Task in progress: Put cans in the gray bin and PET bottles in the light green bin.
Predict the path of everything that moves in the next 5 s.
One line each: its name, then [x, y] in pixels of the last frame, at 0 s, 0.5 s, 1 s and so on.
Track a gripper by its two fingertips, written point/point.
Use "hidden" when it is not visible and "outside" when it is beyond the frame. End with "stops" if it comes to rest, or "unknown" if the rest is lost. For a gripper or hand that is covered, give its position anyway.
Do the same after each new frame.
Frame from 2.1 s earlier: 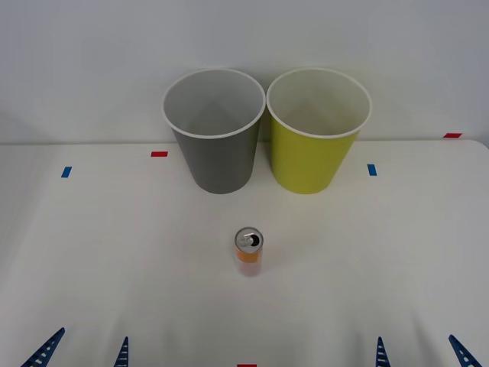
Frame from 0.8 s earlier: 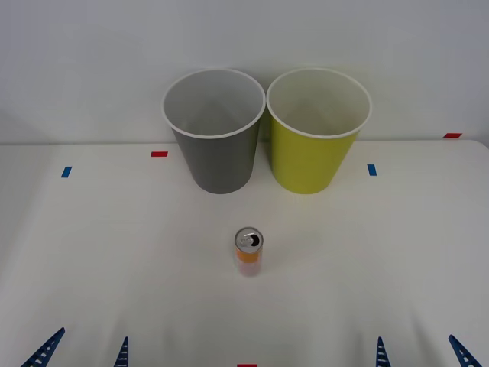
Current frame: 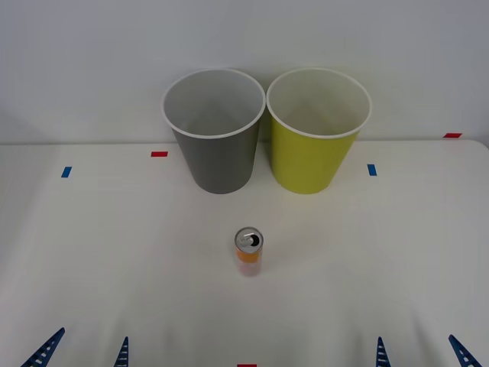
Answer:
robot's left gripper: [124, 341]/[65, 332] [124, 346]/[66, 335] [141, 321]/[87, 304] [176, 310]/[127, 283] [202, 293]/[158, 262] [224, 291]/[181, 257] [250, 281]/[208, 246] [262, 273]/[222, 238] [275, 267]/[234, 233] [285, 261]/[245, 227] [279, 254]/[254, 232]

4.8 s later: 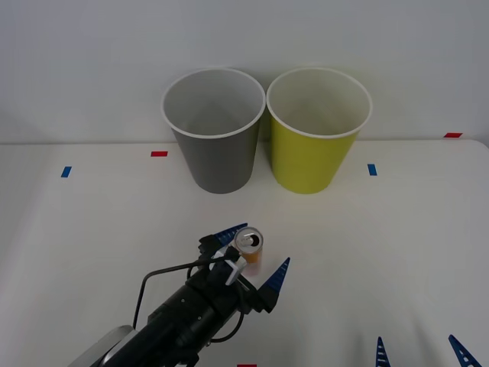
orange and pink can: [249, 252] [254, 252] [251, 248] [244, 231] [215, 209] [180, 181] [161, 131] [179, 89] [198, 48] [221, 49] [218, 51]
robot's left gripper: [286, 260]/[248, 228] [269, 245]/[260, 237] [263, 238]/[259, 234] [255, 221]/[251, 218] [229, 194]/[224, 191] [191, 168]/[186, 165] [167, 107]/[164, 106] [172, 46]/[169, 44] [208, 26]/[205, 24] [235, 32]/[232, 31] [228, 36]/[226, 35]

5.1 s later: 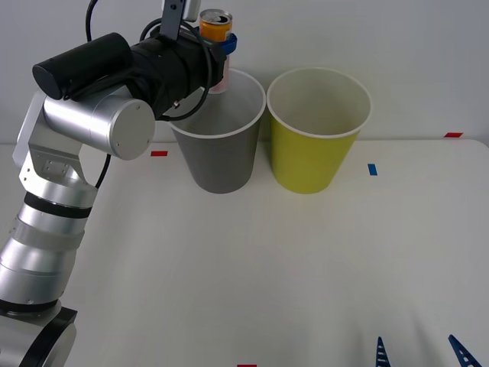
orange and pink can: [215, 51] [221, 94] [227, 138] hidden hidden hidden hidden hidden hidden hidden hidden
robot's left gripper: [226, 35]/[223, 34] [234, 39]/[215, 32] [243, 47]/[194, 28] [217, 96]/[166, 74] [190, 151]/[138, 130] [161, 192]/[106, 177] [161, 215]/[109, 204] [158, 268]/[103, 255] [151, 296]/[96, 283] [141, 328]/[83, 317] [144, 339]/[85, 328]

